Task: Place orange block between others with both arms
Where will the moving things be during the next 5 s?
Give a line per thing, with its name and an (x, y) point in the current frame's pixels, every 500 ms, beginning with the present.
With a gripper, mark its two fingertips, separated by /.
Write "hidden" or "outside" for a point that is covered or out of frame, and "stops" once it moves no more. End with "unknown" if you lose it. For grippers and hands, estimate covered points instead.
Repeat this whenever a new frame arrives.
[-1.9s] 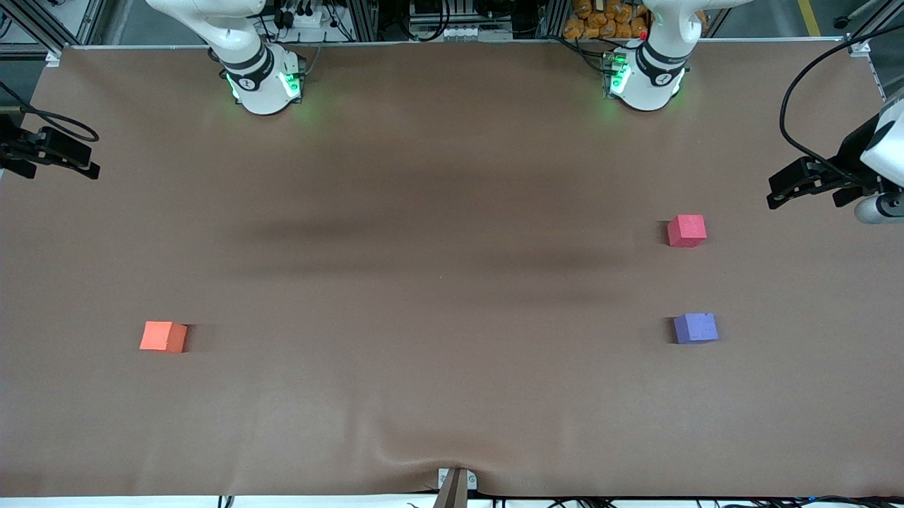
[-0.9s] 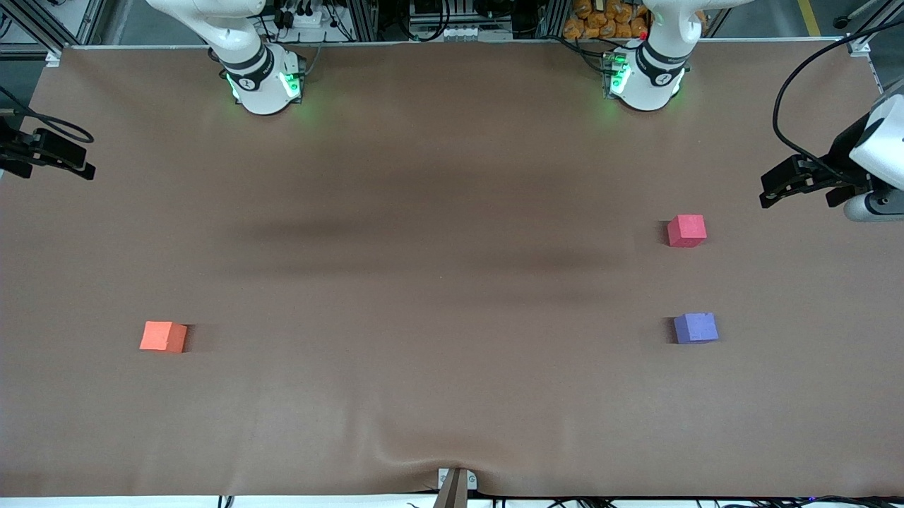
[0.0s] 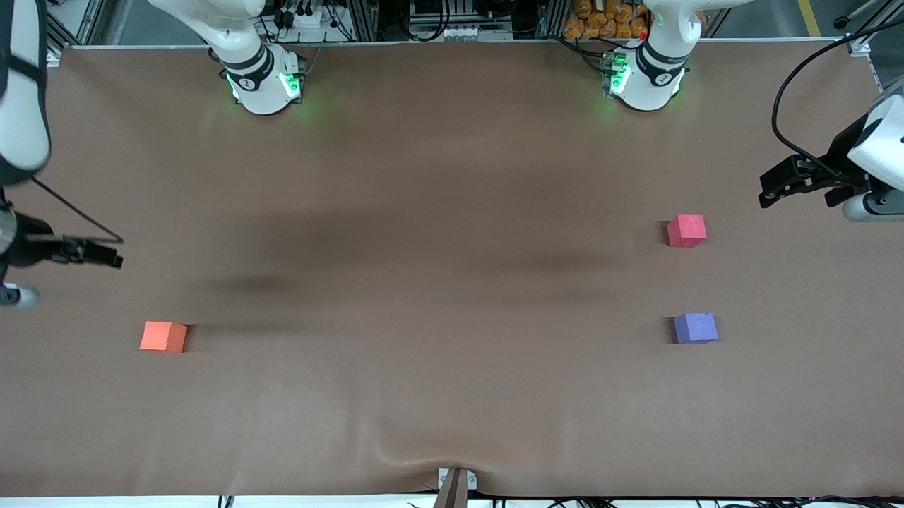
orange block: (164, 336) (164, 336) (164, 336) (164, 336) (164, 336) (165, 337) (161, 342) (197, 330) (278, 311) (387, 274) (451, 245)
robot's right gripper: (69, 258)/(118, 262) (101, 304)/(142, 307) (116, 330)/(154, 331) (136, 339)/(174, 339) (143, 337)/(181, 336) (151, 337)/(177, 336) (136, 342)/(160, 340) (164, 328)/(188, 322) (265, 316)/(288, 306) (377, 279)/(398, 272) (444, 236)/(465, 232)

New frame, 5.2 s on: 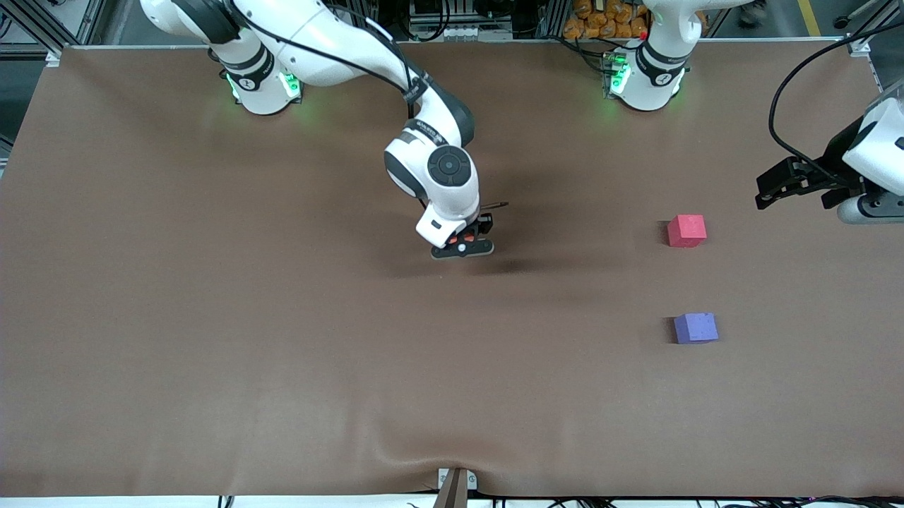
robot's left gripper: (761, 205)/(821, 203) (761, 205)/(821, 203) (760, 206)/(821, 204) (760, 206)/(821, 205) (761, 207)/(821, 205) (761, 207)/(821, 206) (753, 205)/(814, 205) (728, 204)/(787, 203) (667, 207)/(722, 206) (590, 205)/(642, 201) (514, 210)/(561, 204)
robot's right gripper: (451, 239)/(472, 236) (451, 242)/(471, 242) (451, 246)/(471, 247) (444, 248)/(477, 249) (439, 244)/(475, 245) (432, 246)/(469, 249) (385, 273)/(424, 272) (332, 295)/(372, 295) (267, 309)/(309, 313) (215, 309)/(261, 310) (216, 306)/(261, 307)

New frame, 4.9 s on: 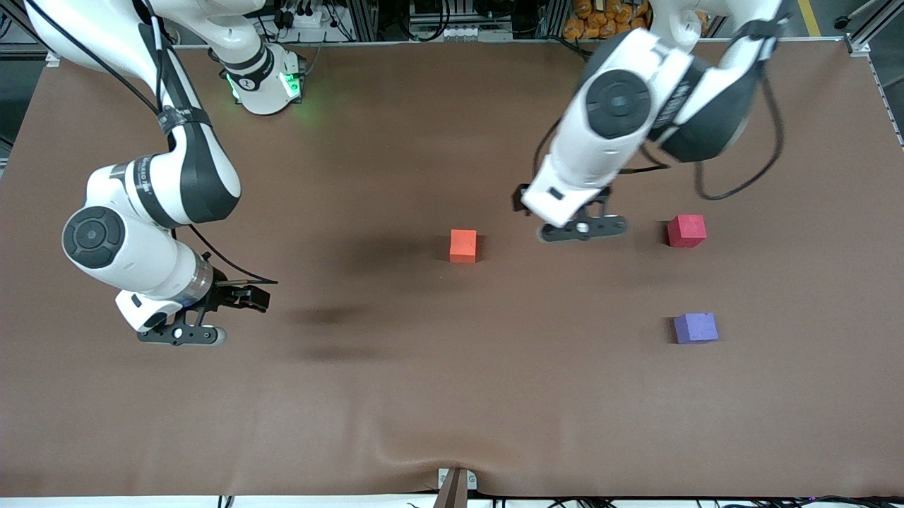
orange block: (463, 246) (463, 246) (463, 246) (463, 246) (463, 246) (464, 246) (464, 246) (472, 249) (509, 261) (578, 275) (657, 279)
robot's left gripper: (527, 210)/(576, 205) (475, 214)/(518, 209) (452, 223)/(491, 220) (440, 230)/(478, 230) (442, 236)/(479, 239) (444, 238)/(480, 241) (445, 240)/(479, 243) (454, 245)/(474, 245) (484, 262)/(505, 261) (565, 269)/(587, 268) (653, 274)/(675, 276)
robot's right gripper: (216, 306)/(261, 308) (211, 307)/(256, 308) (197, 307)/(242, 306) (128, 302)/(175, 297) (98, 287)/(147, 279) (90, 280)/(140, 272) (70, 255)/(124, 247) (44, 215)/(103, 207) (48, 194)/(106, 190) (33, 177)/(92, 176) (30, 162)/(89, 160)

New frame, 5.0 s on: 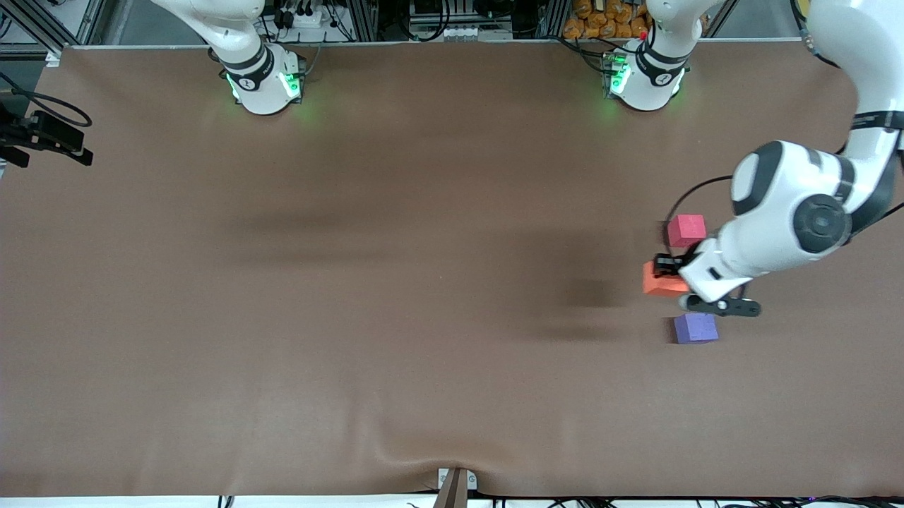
orange block: (664, 279) (681, 279) (684, 275) (691, 275) stops
robot's left gripper: (659, 274)/(680, 276) (674, 275)/(694, 278) (676, 269)/(696, 272) (685, 269)/(705, 272) (680, 271)/(699, 272) (684, 271)/(703, 273) (683, 271)/(704, 273) (685, 279)/(722, 280) (695, 274)/(743, 271) (727, 263)/(780, 257) (732, 243)/(789, 237)

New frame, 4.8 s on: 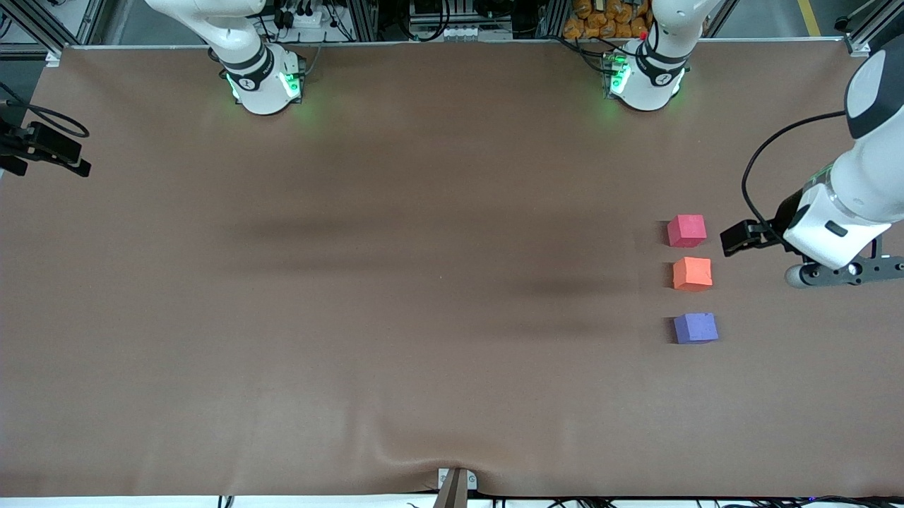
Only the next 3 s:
robot's left gripper: (728, 250)/(783, 245) (732, 239)/(790, 233) (730, 235)/(788, 230) (747, 225)/(805, 220) (774, 204)/(831, 197) (767, 183)/(821, 174) (769, 145)/(826, 136)

